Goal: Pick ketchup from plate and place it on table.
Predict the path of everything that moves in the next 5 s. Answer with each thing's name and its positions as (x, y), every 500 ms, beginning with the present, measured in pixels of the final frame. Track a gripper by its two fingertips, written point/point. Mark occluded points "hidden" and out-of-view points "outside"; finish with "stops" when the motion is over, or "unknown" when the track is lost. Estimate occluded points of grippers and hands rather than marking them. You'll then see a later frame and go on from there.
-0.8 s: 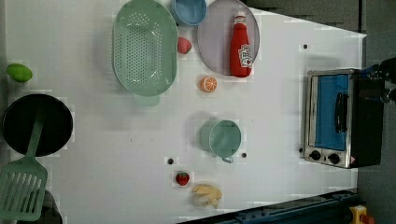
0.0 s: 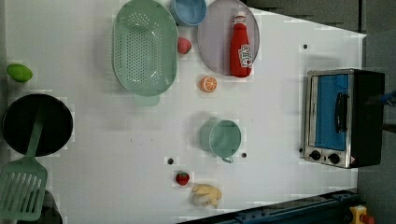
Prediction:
red ketchup bottle: (241, 46) (241, 46) (241, 46) (241, 46) (240, 45) (240, 42) (242, 38) (258, 38) (284, 56) (311, 82) (316, 103)
black robot gripper: (369, 101)/(382, 127) (305, 82)/(321, 104) (261, 73)/(279, 88) (243, 63)/(261, 73) (233, 55)/(250, 59) (225, 53)/(242, 55) (226, 50)/(241, 51) (243, 49)/(258, 51) (268, 67)/(283, 68) (293, 92)/(308, 94) (299, 110)/(315, 113)

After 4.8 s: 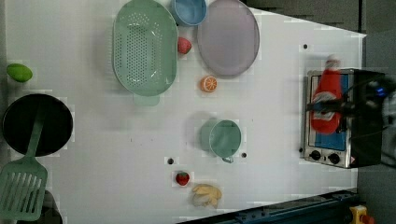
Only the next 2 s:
red ketchup bottle: (327, 98) (300, 111) (274, 123) (262, 124) (261, 124)
black robot gripper: (308, 108)/(324, 110) (286, 114)/(302, 118) (265, 121)/(281, 126) (282, 112)/(299, 124) (344, 106)/(359, 128)

